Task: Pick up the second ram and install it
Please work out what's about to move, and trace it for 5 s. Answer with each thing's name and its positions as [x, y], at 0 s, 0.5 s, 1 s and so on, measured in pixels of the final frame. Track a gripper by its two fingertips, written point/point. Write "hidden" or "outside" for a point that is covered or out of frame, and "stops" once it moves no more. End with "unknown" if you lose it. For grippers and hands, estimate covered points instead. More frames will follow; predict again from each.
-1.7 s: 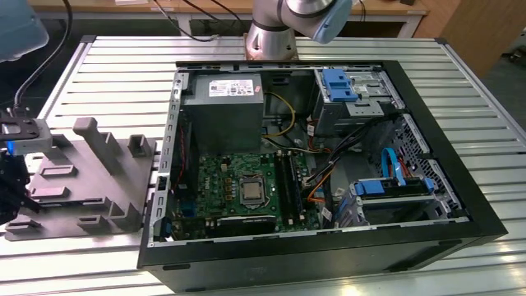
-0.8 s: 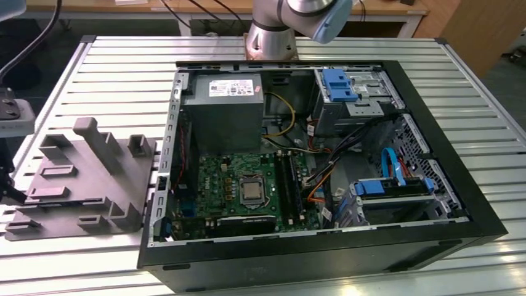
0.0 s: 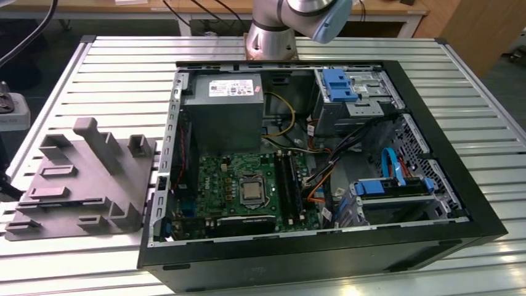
gripper: [20, 207]/[20, 207] [20, 206]/[20, 206] [20, 206]/[20, 206] [21, 204]/[21, 204] [22, 203]/[22, 203] [28, 192]/[27, 192] [29, 190]/[28, 190] [30, 188]/[29, 188] [30, 186]/[30, 186] stops

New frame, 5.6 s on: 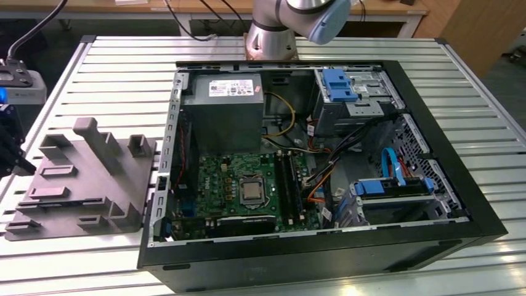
gripper: [33, 181]/[33, 181] [34, 179]/[34, 179] [35, 177]/[35, 177] [37, 175]/[37, 175] [37, 173]/[37, 173] [38, 171]/[38, 171] [40, 169]/[40, 169] [41, 167]/[41, 167] stops

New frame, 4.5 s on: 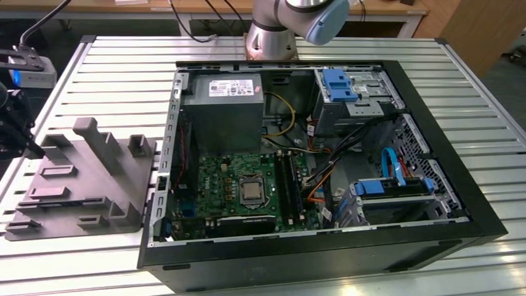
gripper: [42, 164]/[42, 164] [42, 165]/[42, 165] [41, 166]/[41, 166] [41, 166]/[41, 167] [41, 168]/[41, 168] [40, 169]/[40, 169] [40, 169]/[40, 169] [39, 171]/[39, 171] [38, 173]/[38, 173] [37, 175]/[37, 175] [36, 178]/[36, 178]

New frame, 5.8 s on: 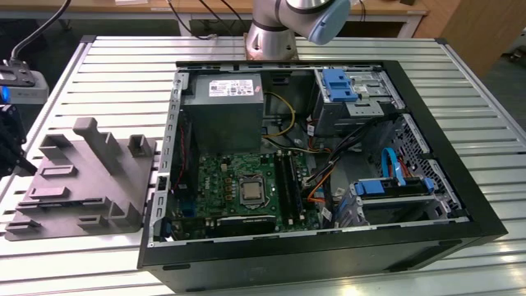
gripper: [34, 181]/[34, 182] [35, 182]/[35, 182] [35, 185]/[35, 185] [35, 188]/[35, 189] [35, 189]/[35, 189] [35, 191]/[35, 191] [35, 193]/[35, 193] [36, 196]/[36, 196] [38, 197]/[37, 198] [41, 199]/[41, 199] [44, 200]/[44, 200]

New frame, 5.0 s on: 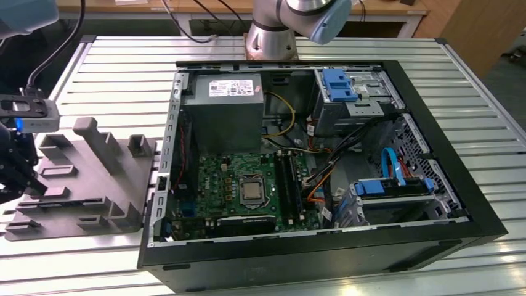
gripper: [44, 200]/[44, 200] [47, 201]/[47, 201] [50, 202]/[50, 202] [53, 204]/[53, 204] [55, 205]/[55, 205] [56, 206]/[56, 206] [56, 206]/[56, 206] [58, 202]/[54, 211] [59, 202]/[55, 213] stops

